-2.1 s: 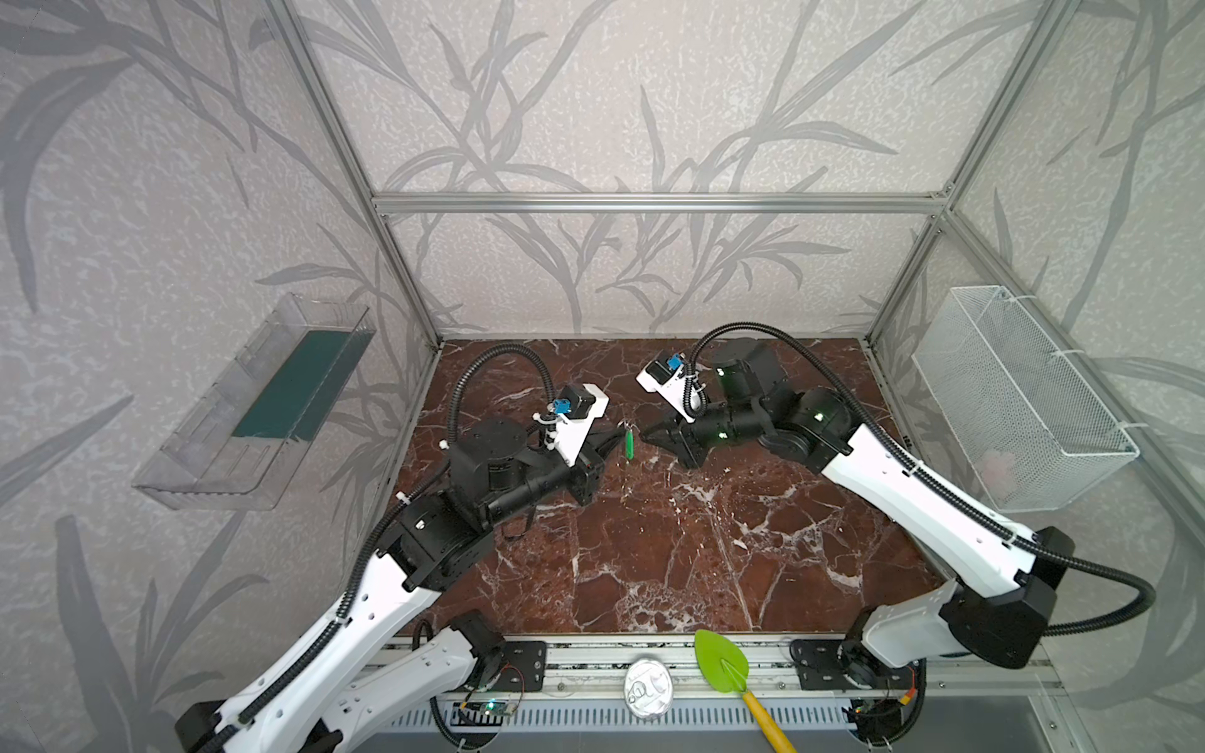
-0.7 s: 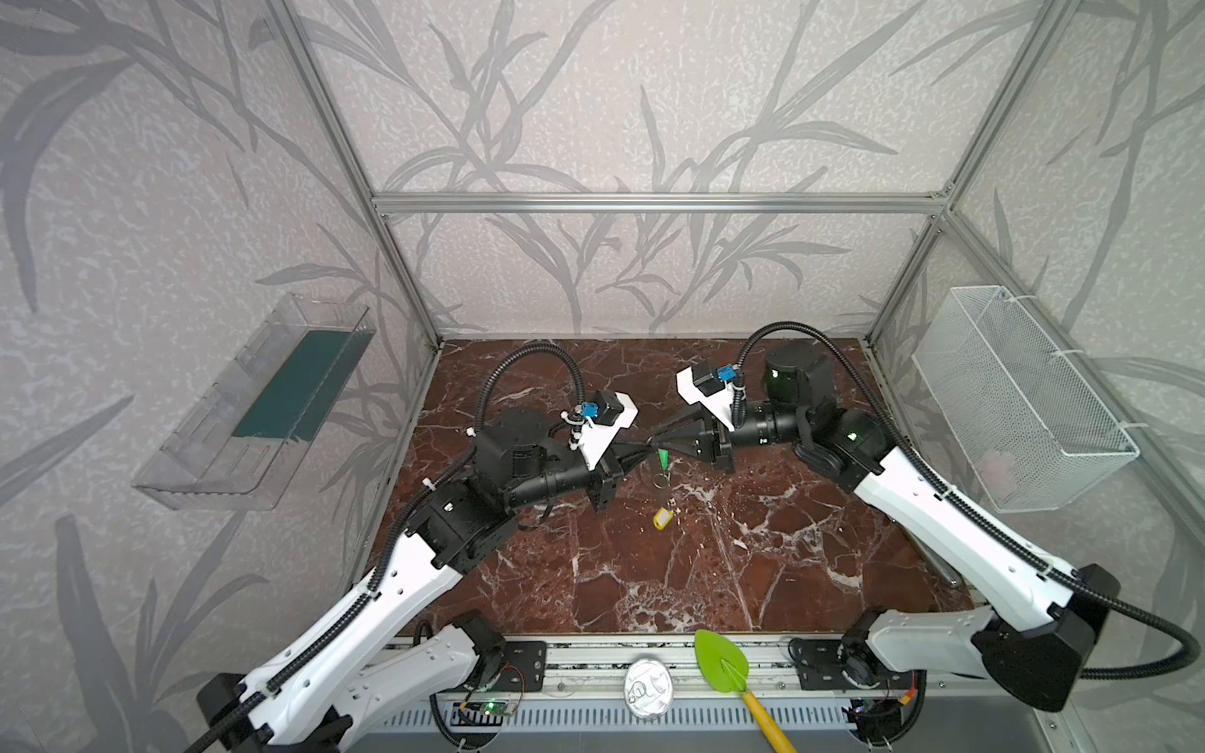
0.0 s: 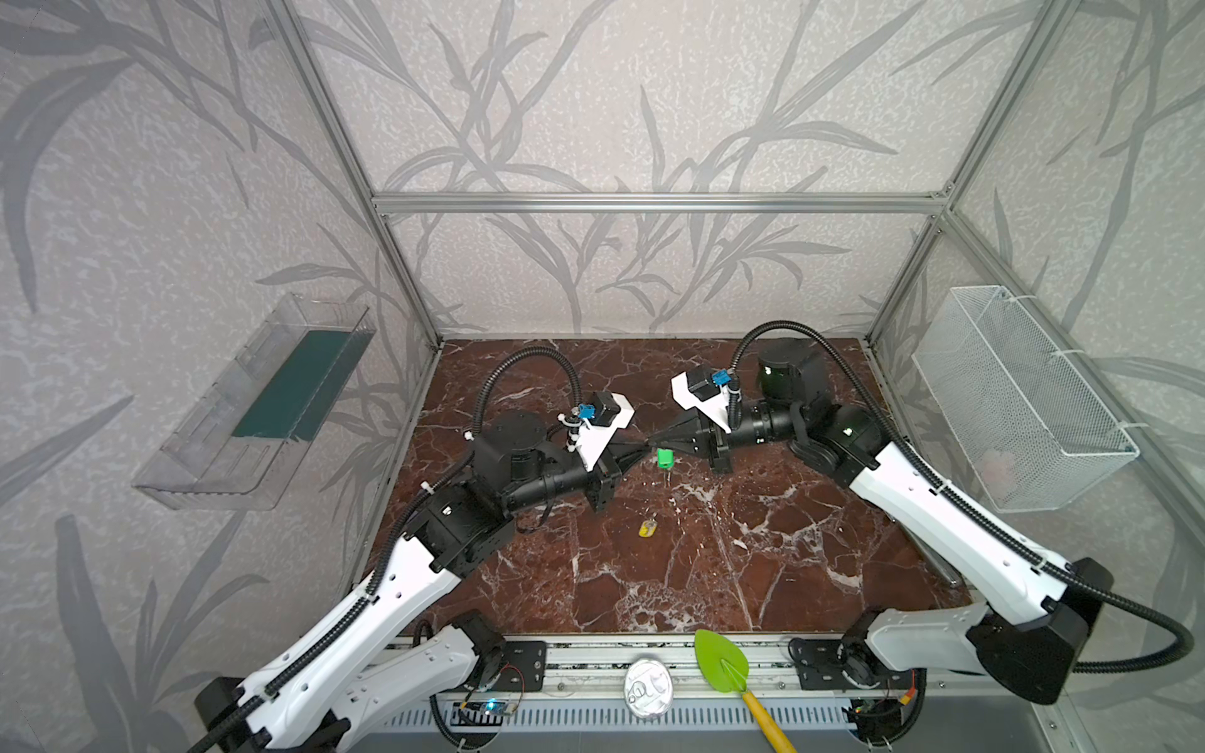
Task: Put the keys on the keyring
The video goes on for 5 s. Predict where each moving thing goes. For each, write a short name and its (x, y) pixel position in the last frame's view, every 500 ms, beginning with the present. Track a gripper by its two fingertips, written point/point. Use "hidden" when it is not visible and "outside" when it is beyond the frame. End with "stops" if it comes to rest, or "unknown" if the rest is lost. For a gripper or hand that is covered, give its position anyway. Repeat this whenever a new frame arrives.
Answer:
yellow-tagged key: (648, 527) (667, 519) (668, 516) (648, 517) (625, 520) (638, 514) (636, 506) (642, 495) (642, 498) (646, 496) (652, 490)
right gripper: (650, 439)/(651, 444) (656, 439)/(658, 444) (658, 441)/(659, 447) (658, 445)/(660, 451) (659, 448)/(661, 454) (682, 414)/(683, 437) (666, 437)/(670, 456) (661, 435)/(663, 456) (674, 446)/(676, 457) (683, 449)/(685, 456) (690, 447)/(690, 454)

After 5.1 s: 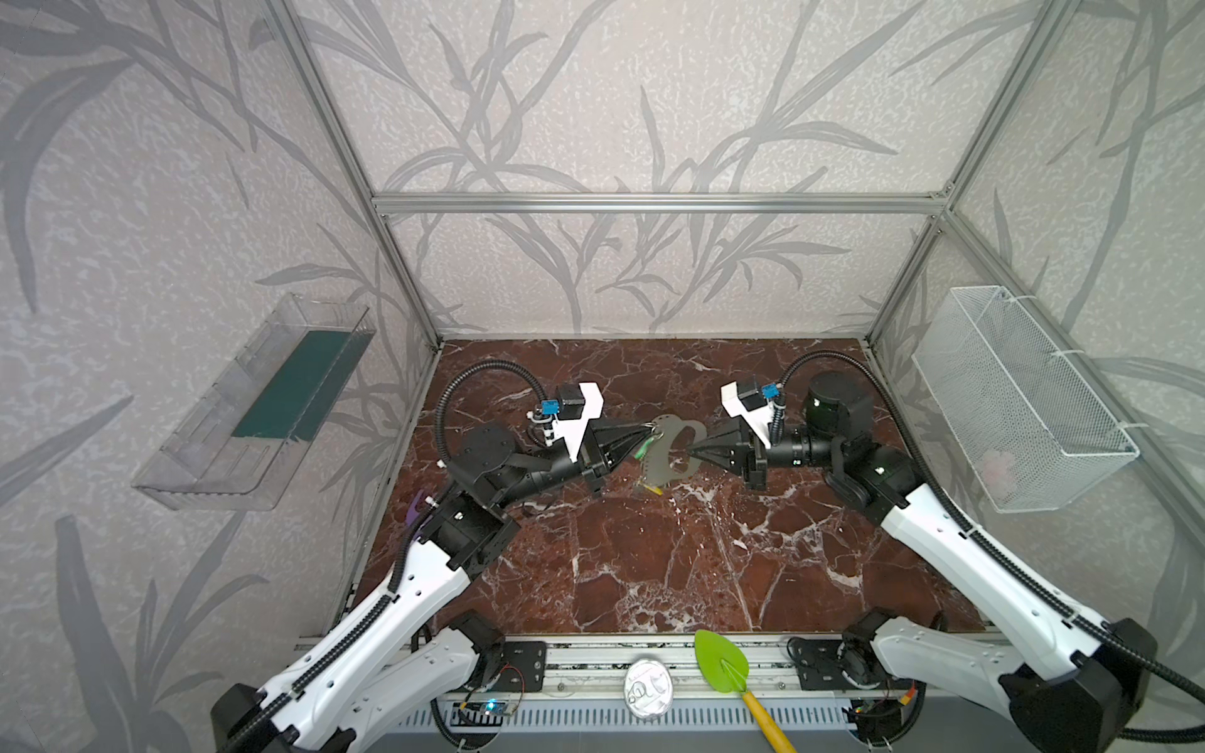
grey metal keyring plate: (672, 448) (683, 444) (677, 438) (673, 435) (680, 447) (689, 463) (689, 467) (689, 467) (685, 465) (683, 468) (680, 476)
green-tagged key: (646, 446) (648, 452) (646, 431) hidden hidden hidden hidden hidden (656, 471) (652, 481) (646, 486)
yellow-tagged key: (653, 489) (653, 495) (675, 479) (673, 477) (681, 485) (693, 495) (701, 499) (704, 501) (695, 498) (694, 507) (687, 515)
left gripper: (651, 427)/(651, 433) (636, 439)/(636, 448) (599, 437)/(603, 447) (607, 446)/(612, 456) (625, 448)/(630, 457) (646, 448)/(650, 457) (658, 455)/(659, 464) (661, 461)/(661, 469) (657, 464)/(657, 470) (654, 469)/(654, 475) (651, 473)/(651, 479)

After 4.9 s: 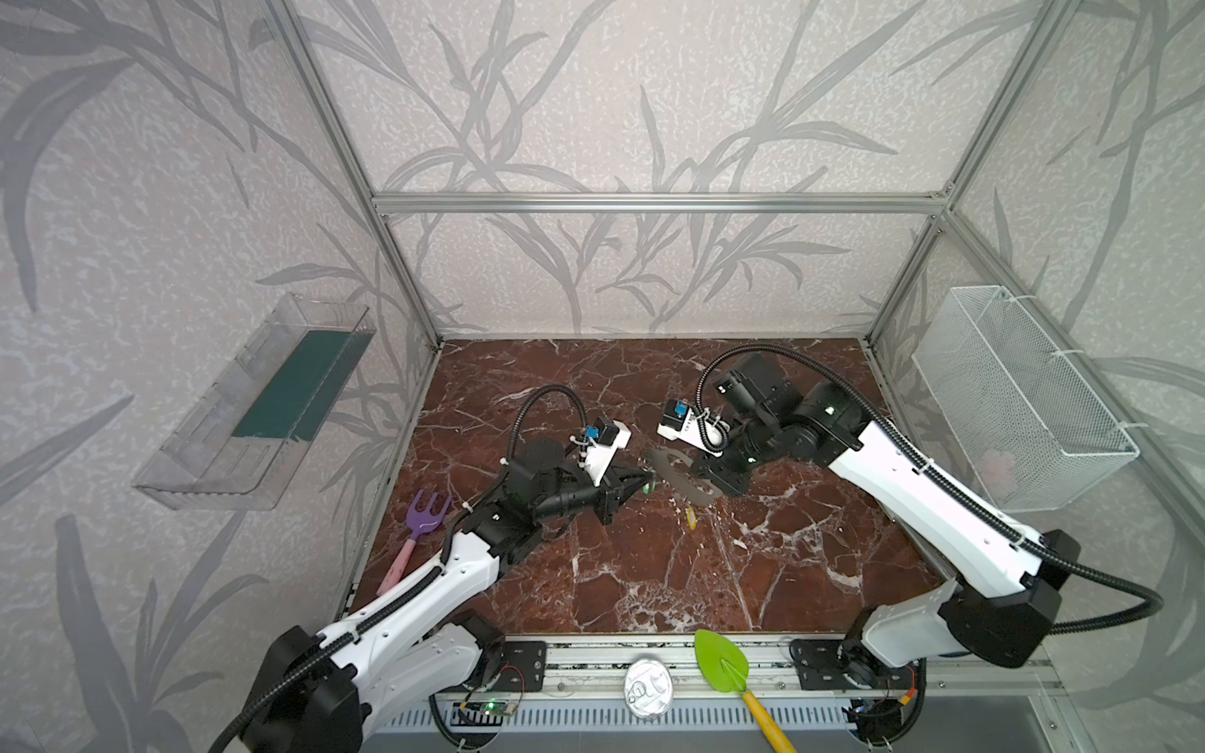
grey metal keyring plate: (680, 474) (677, 475) (674, 467) (674, 457) (646, 454) (595, 463) (651, 441) (698, 446) (744, 454) (780, 471) (780, 471)
green-tagged key: (648, 486) (642, 488) (640, 480) (640, 459) (629, 457) (576, 461) (637, 430) (674, 424) (716, 432) (747, 437) (747, 437)
yellow-tagged key: (689, 516) (682, 510) (681, 503) (685, 495) (655, 495) (601, 506) (630, 472) (661, 465) (706, 474) (747, 480) (747, 480)
left gripper: (651, 473)/(651, 478) (649, 474)/(649, 479) (631, 466)/(633, 472) (593, 450)/(602, 457) (559, 450)/(569, 454) (535, 450)/(550, 450) (535, 456)/(550, 455) (539, 457)/(555, 456) stops
right gripper: (691, 465)/(693, 471) (688, 467)/(690, 473) (687, 462)/(689, 467) (687, 454)/(689, 459) (653, 446)/(655, 452) (602, 454)/(606, 459) (664, 435)/(667, 439) (707, 439)/(711, 442) (752, 443)/(756, 449) (776, 438)/(782, 450) (783, 429)/(786, 445)

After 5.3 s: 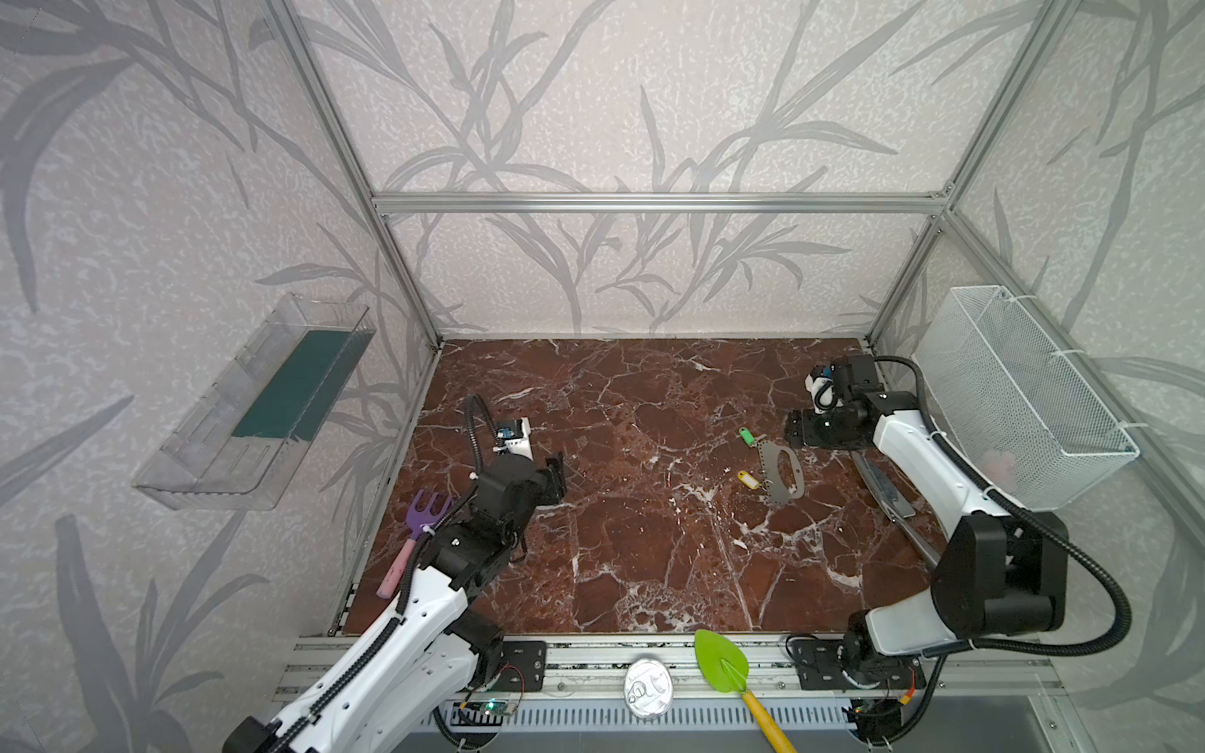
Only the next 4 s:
left gripper: (548, 456)/(563, 454) (528, 433)/(543, 434) (510, 433)/(524, 434) (505, 449)/(518, 449) stops
right gripper: (787, 424)/(789, 442) (796, 431)/(797, 452) (801, 436)/(802, 459) (796, 449)/(798, 471) (791, 452)/(793, 475) (782, 455)/(785, 476) (773, 454)/(777, 475) stops

